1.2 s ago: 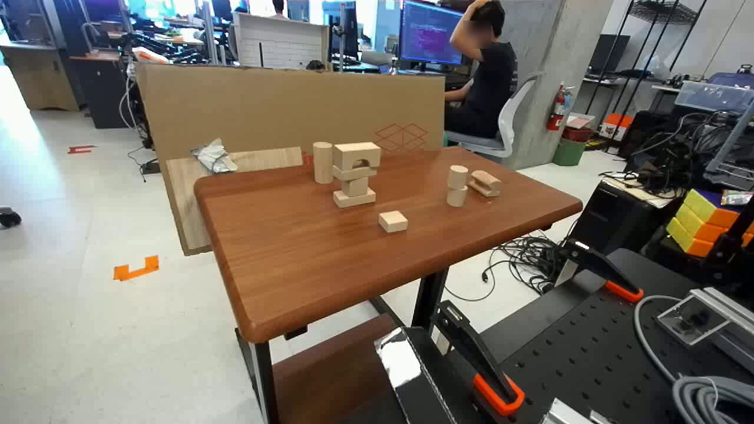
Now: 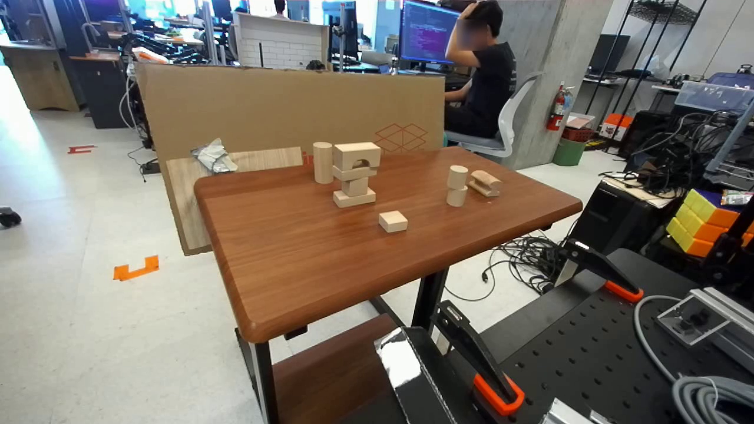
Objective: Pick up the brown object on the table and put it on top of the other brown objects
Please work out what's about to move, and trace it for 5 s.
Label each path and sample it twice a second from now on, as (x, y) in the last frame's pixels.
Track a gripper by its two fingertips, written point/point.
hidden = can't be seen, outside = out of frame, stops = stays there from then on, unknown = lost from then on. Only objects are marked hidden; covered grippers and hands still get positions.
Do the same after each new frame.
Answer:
small flat wooden block: (394, 221) (394, 221) (394, 221) (394, 221) (394, 221) (394, 221) (394, 221) (394, 221) (395, 220) (396, 219) (421, 173)
gripper: outside outside outside (480, 102)/(410, 98) (465, 154)/(404, 164) (454, 182)/(397, 198) (435, 207)/(377, 228) (426, 213)/(371, 233) (411, 219)/(374, 233) (401, 220)/(381, 227) (423, 177)/(403, 182)

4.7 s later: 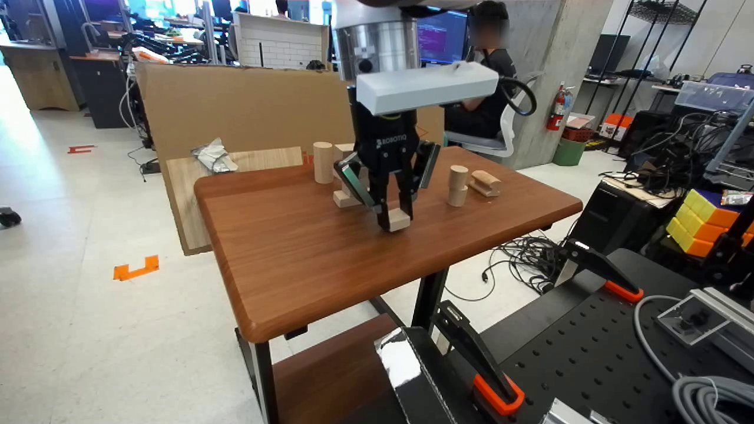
small flat wooden block: (396, 219) (433, 149) (458, 124) (477, 122) (482, 134) (477, 147) (469, 156) (467, 158) (466, 161) stops
gripper: (406, 218)/(387, 226) (437, 149)/(417, 153) (476, 116)/(458, 117) (488, 122)/(471, 123) (491, 138)/(473, 139) (484, 151)/(467, 153) (477, 159)/(460, 161) (474, 159)/(458, 161) (474, 162)/(458, 164) (475, 164)/(452, 168) (481, 124)/(435, 128)

